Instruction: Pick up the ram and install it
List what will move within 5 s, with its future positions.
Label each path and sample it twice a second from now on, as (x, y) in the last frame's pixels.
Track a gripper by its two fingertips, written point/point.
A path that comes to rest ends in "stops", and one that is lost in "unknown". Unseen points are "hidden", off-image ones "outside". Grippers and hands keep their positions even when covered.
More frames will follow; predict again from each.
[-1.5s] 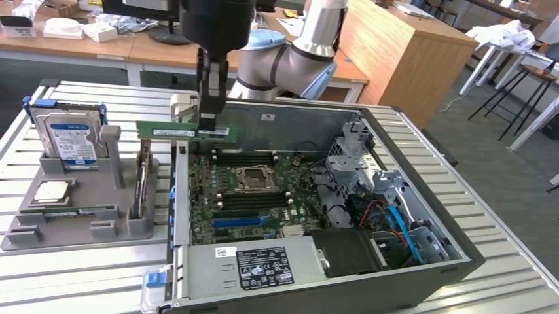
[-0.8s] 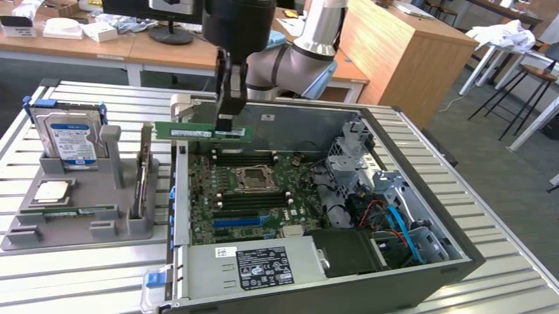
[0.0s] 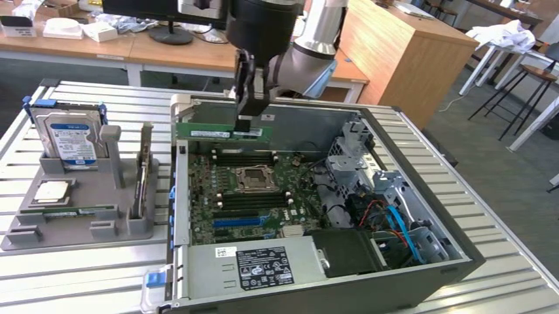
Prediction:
green RAM stick: (224, 133) (235, 133) (245, 133) (256, 133) (265, 133) (273, 134) (277, 134) (279, 134) (278, 131) (277, 129) (276, 127)
gripper: (240, 129)/(240, 129) (251, 129)/(251, 130) (262, 129)/(262, 130) (271, 130)/(272, 131) (280, 130)/(281, 131) (289, 130)/(289, 131) (295, 131)/(295, 131) (295, 131)/(296, 131) (294, 128)/(295, 129) (293, 125)/(293, 126) (292, 123)/(292, 123)

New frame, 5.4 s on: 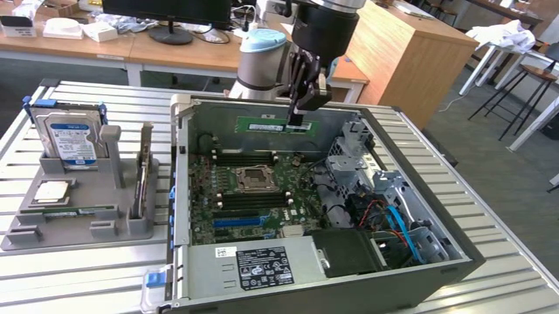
green RAM stick: (276, 126) (276, 128) (275, 130) (274, 134) (273, 138) (273, 142) (272, 146) (271, 149) (270, 154) stops
gripper: (292, 123)/(292, 123) (291, 124)/(292, 124) (291, 127)/(291, 127) (289, 130)/(290, 131) (288, 134)/(288, 135) (287, 139)/(287, 139) (286, 142)/(286, 143) (285, 146)/(285, 147) (284, 149)/(284, 150) stops

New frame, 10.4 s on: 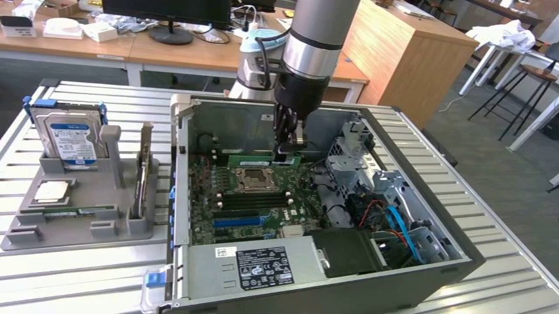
green RAM stick: (265, 162) (264, 164) (264, 166) (263, 168) (263, 170) (263, 171) (263, 173) (262, 175) (262, 177) stops
gripper: (277, 159)/(277, 159) (277, 161)/(277, 161) (276, 163)/(276, 163) (275, 165)/(276, 165) (275, 166)/(275, 167) (274, 168)/(275, 169) (274, 170)/(274, 170) (273, 171)/(274, 172) (273, 173)/(273, 174) stops

